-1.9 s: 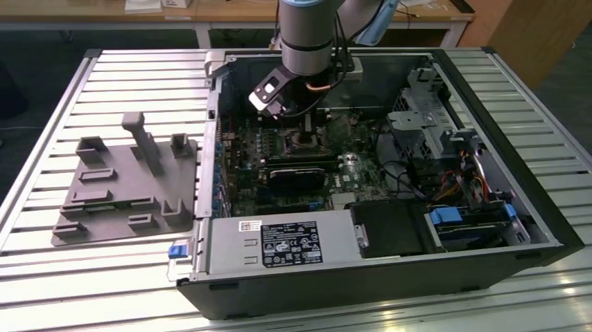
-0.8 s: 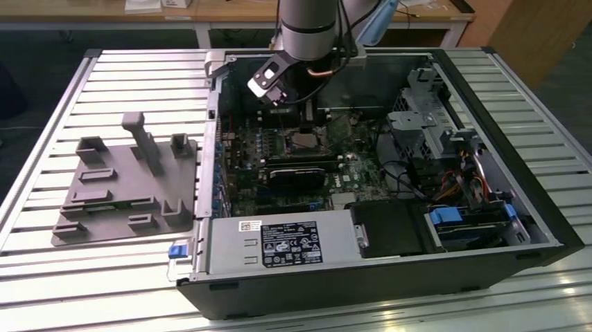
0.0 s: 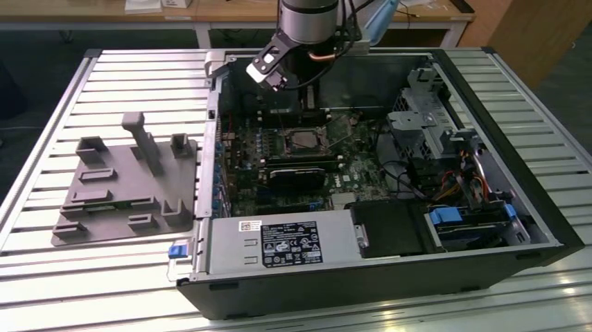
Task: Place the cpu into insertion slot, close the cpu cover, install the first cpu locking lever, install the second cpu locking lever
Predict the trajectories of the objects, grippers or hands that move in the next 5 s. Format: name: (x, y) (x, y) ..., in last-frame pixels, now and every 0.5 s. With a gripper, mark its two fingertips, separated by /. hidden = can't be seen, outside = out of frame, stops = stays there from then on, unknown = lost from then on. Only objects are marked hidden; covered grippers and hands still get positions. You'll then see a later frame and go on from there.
gripper: (307, 128)/(307, 128) (307, 126)/(307, 126) (307, 126)/(307, 126) (307, 126)/(307, 126) (308, 126)/(308, 126) (313, 126)/(313, 125) (320, 125)/(320, 125) (328, 125)/(328, 125) (335, 124)/(335, 124) (342, 124)/(342, 124) (348, 124)/(348, 124)

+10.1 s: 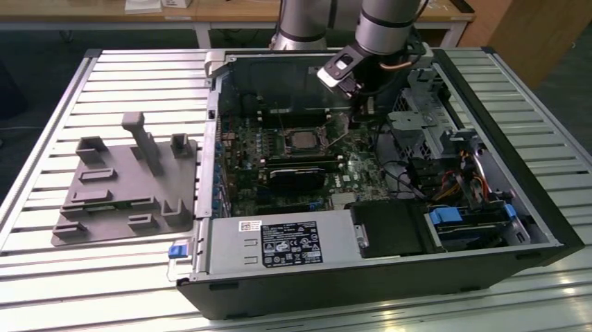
metal cpu locking lever: (338, 139) (336, 138) (333, 138) (331, 137) (329, 137) (327, 136) (325, 137) (324, 137) stops
gripper: (350, 132)/(350, 132) (345, 132)/(345, 132) (341, 132)/(340, 132) (337, 132)/(337, 132) (332, 132)/(332, 132) (327, 133)/(327, 133) (325, 133)/(325, 133) (325, 133)/(325, 133) (323, 134)/(323, 134) (322, 135)/(322, 135) (318, 135)/(318, 135)

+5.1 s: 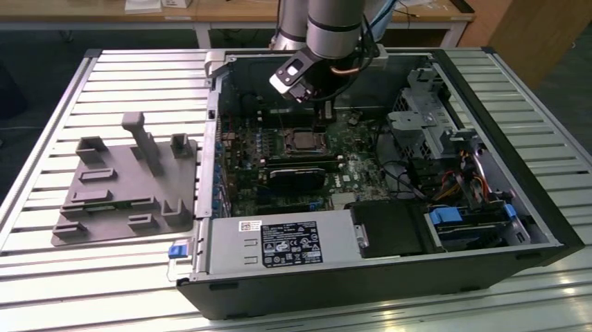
gripper: (317, 136)/(317, 136) (311, 137)/(311, 137) (307, 138)/(307, 138) stops

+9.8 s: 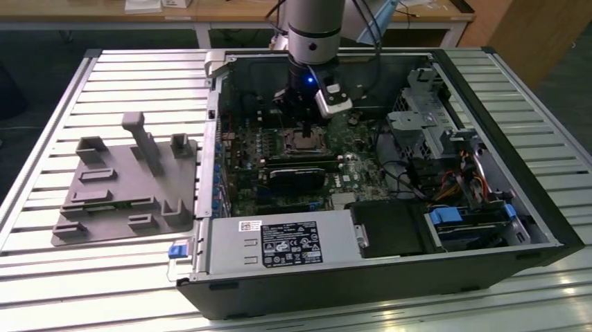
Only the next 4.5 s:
gripper: (307, 138)/(306, 138) (307, 138)/(306, 138) (306, 139)/(306, 139) (306, 140)/(306, 140) (304, 141)/(304, 141) (301, 141)/(301, 141) (298, 142)/(298, 142) (294, 143)/(294, 143) stops

